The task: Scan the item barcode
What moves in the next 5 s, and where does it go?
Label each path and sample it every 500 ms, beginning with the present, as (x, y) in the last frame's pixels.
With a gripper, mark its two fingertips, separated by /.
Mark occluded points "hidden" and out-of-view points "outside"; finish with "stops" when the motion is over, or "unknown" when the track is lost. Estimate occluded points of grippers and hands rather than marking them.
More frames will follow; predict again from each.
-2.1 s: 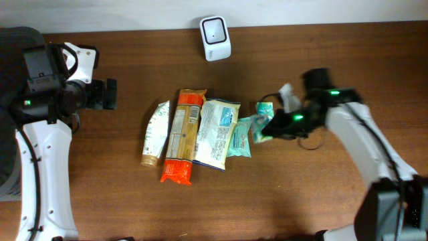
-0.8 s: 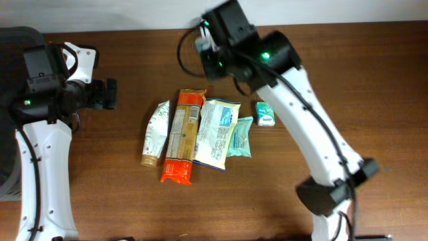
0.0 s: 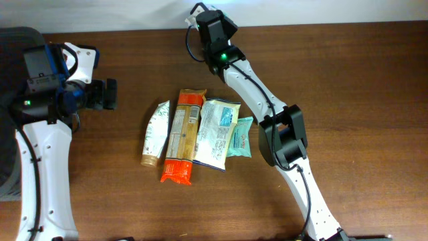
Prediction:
small teal tissue pack: hidden hidden (321, 69) (338, 120) hidden hidden hidden (338, 120) hidden hidden hidden
small teal tissue pack: hidden hidden (265, 114) (265, 114) (266, 114) (267, 114) (276, 112) (284, 111) stops
robot's right gripper: (221, 18)/(221, 18) (222, 37)/(222, 37) (327, 74)/(327, 74) (324, 111)/(342, 118) (261, 107)/(261, 107) (250, 120)/(250, 120) (279, 127)/(279, 127) (273, 97)/(282, 99) (261, 110)/(271, 111) (262, 104)/(272, 104) (275, 116)/(287, 116)

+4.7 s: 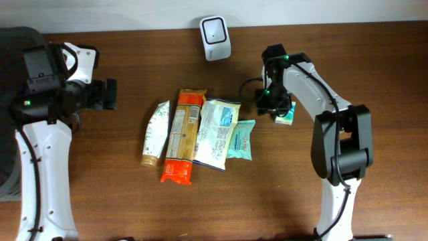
small teal tissue pack: (286, 112) (287, 112) (289, 111) (290, 110) (278, 91) (255, 75) (209, 55) hidden hidden hidden (299, 112)
robot's right gripper: (259, 113)/(269, 113) (273, 113)/(285, 114) (297, 101)/(310, 103) (294, 115)/(298, 116) (283, 101)/(283, 102) (267, 86)/(267, 87) (215, 65)/(216, 65) (215, 26)/(215, 26) (220, 32)/(220, 32) (221, 31)/(221, 31) (270, 93)/(270, 93)

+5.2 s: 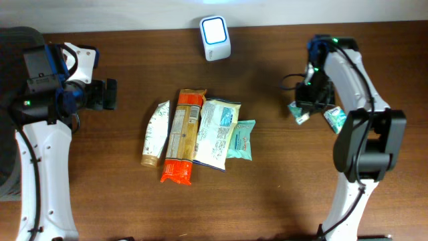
small teal tissue pack: (299, 112) (316, 122) (316, 122) (316, 122) (316, 122) hidden (316, 122) (316, 122) hidden hidden (316, 122)
teal wipes packet: (240, 139) (240, 139) (240, 139) (259, 147) (215, 144) (282, 120) (270, 133) (267, 137) (271, 134) (278, 123) (273, 122)
pale yellow snack bag: (216, 134) (216, 134) (216, 134) (234, 138) (200, 137) (205, 137) stops
orange spaghetti pack: (183, 137) (183, 137) (183, 137) (185, 137) (171, 135) stops
white tube with gold cap: (156, 134) (156, 134) (156, 134) (156, 134) (146, 132) stops
robot's right gripper: (303, 114)/(304, 114) (302, 119)/(327, 125) (234, 130)/(250, 133) (258, 137)/(261, 138) (209, 133)/(211, 133) (277, 105)/(277, 105) (249, 135)/(261, 131) (242, 134)/(252, 132) (258, 150)/(268, 147) (277, 111)/(292, 111) (277, 124)/(293, 131)

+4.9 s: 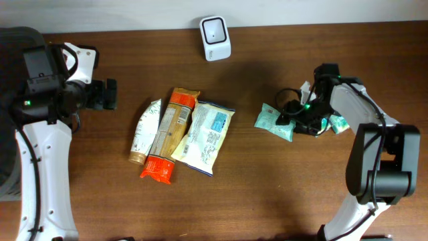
small teal tissue pack: (338, 120) (338, 120) (338, 120) (338, 120) (338, 120) (338, 120) hidden hidden hidden (340, 120) (351, 119)
small teal tissue pack: (316, 122) (316, 122) (316, 122) (316, 122) (316, 122) hidden hidden hidden hidden (320, 122) (333, 122)
teal wipes packet: (275, 123) (268, 120) (261, 134) (271, 114) (267, 106) hidden hidden hidden hidden (326, 108) (343, 121)
robot's right gripper: (277, 123)/(293, 130) (275, 116)/(289, 123) (271, 127)/(273, 128) (284, 99)/(285, 99) (275, 74)/(276, 74) outside (229, 6)/(230, 6) (221, 12)/(221, 12) (268, 19)/(269, 19) (338, 106)/(338, 106) (359, 118)/(360, 118)

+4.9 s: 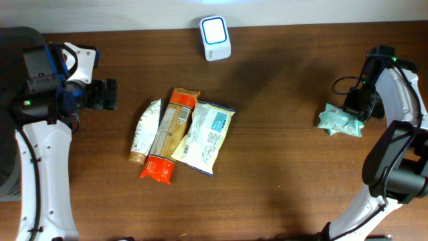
teal wipes packet: (341, 121) (350, 122) stops
pale yellow snack bag: (205, 137) (205, 137) (205, 137) (205, 137) (205, 151) (236, 126) (227, 133) (218, 141) (224, 129) (246, 102) (251, 66)
robot's right gripper: (356, 118)/(356, 118) (358, 98)/(379, 109) (241, 79)/(261, 76) (203, 117)/(222, 105) (223, 136)/(228, 133) (261, 116)/(262, 116) (254, 103)/(277, 103) (225, 125)/(231, 125) (244, 116)/(244, 116) (255, 87)/(255, 87) (266, 66)/(266, 66)

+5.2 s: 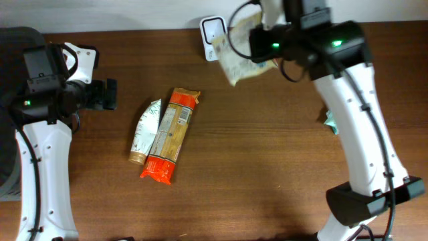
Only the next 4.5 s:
pale yellow snack bag: (246, 50) (234, 20) (224, 19) (224, 19) (234, 28) (327, 99) (333, 118) (325, 118) (317, 117) (311, 117)
robot's right gripper: (252, 40)/(252, 40) outside (230, 2)/(230, 2) (230, 2)/(230, 2) (244, 12)/(244, 12) (337, 78)/(337, 78) (348, 92)/(364, 94) (295, 63)/(314, 65) (193, 116)/(210, 115) (166, 141)/(186, 143)

